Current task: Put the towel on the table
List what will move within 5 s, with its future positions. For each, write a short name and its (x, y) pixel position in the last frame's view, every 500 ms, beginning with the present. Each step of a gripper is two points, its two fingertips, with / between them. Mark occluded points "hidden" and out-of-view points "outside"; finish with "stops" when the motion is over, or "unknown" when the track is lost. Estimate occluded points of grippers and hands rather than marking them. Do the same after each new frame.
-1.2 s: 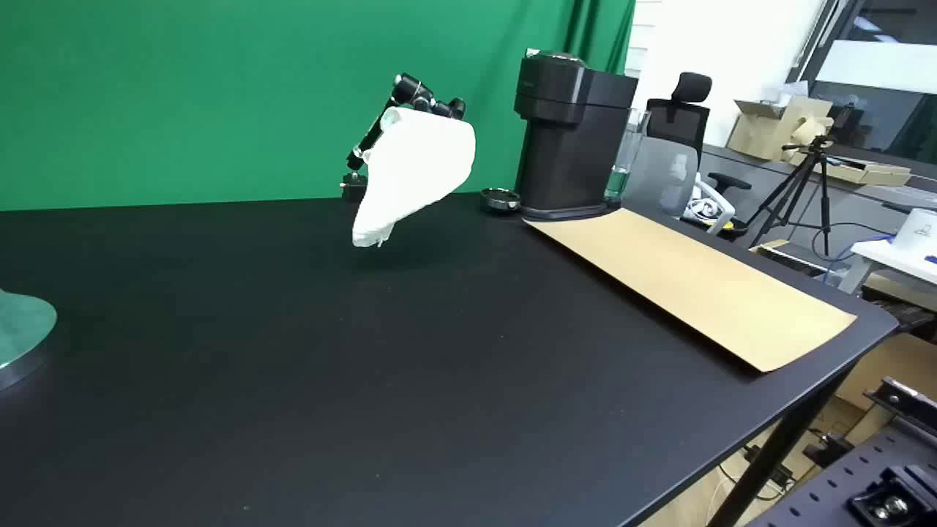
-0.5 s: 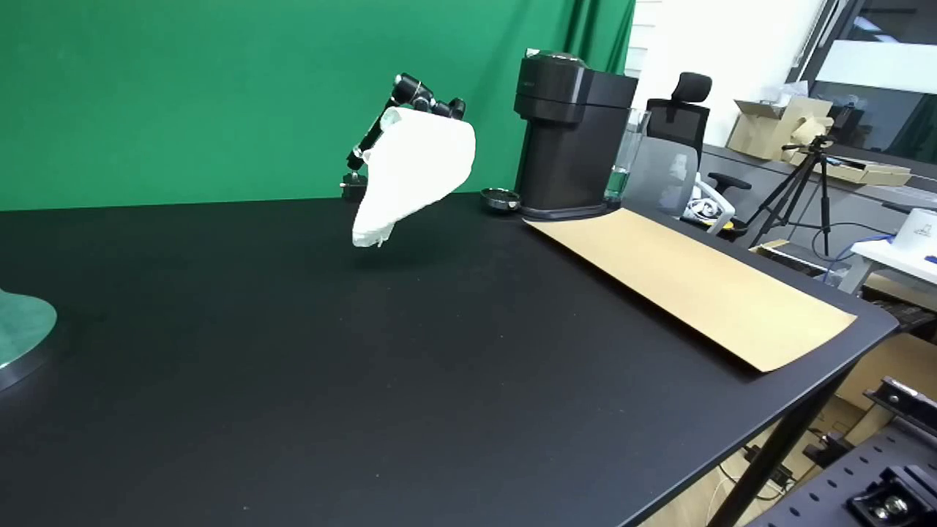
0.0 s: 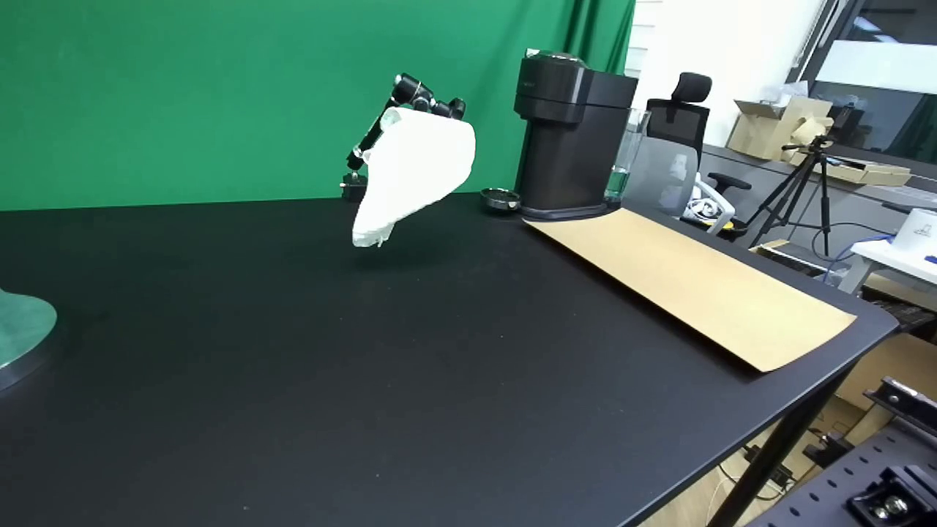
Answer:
white towel with green pattern: (414, 168) (414, 168) (414, 168) (414, 168) (414, 168) (415, 168) (415, 167) (425, 160) (490, 160) (559, 172) (565, 244)
black robot gripper: outside outside (516, 52)/(566, 53) (482, 82)/(532, 87) (457, 106)/(503, 113) (459, 115)/(488, 119) (460, 123)/(473, 125) (475, 110)/(480, 111) (525, 78)/(531, 80) (583, 64)/(590, 67) (611, 77)/(629, 79)

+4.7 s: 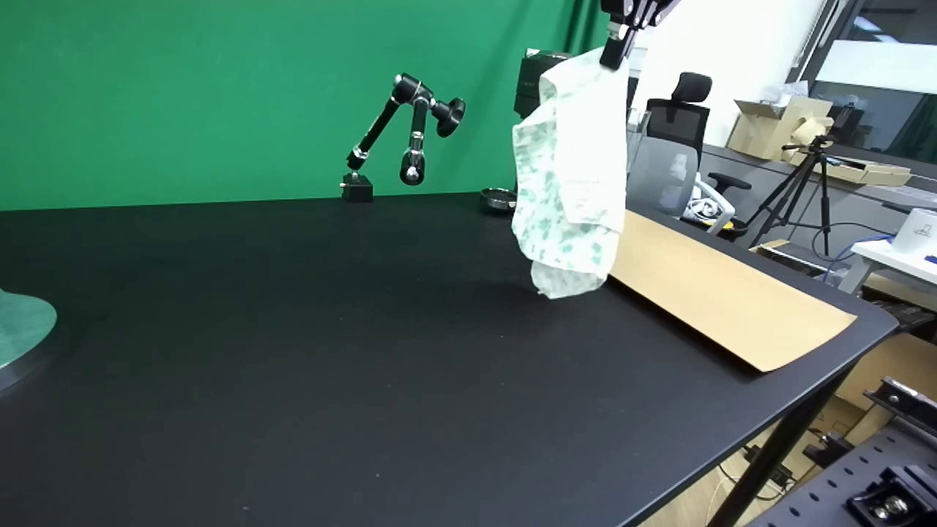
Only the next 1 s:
white towel with green pattern: (572, 176) (559, 303) (558, 312)
black robot gripper: (606, 64)/(613, 67) (614, 88)/(642, 89) (618, 98)/(661, 86)

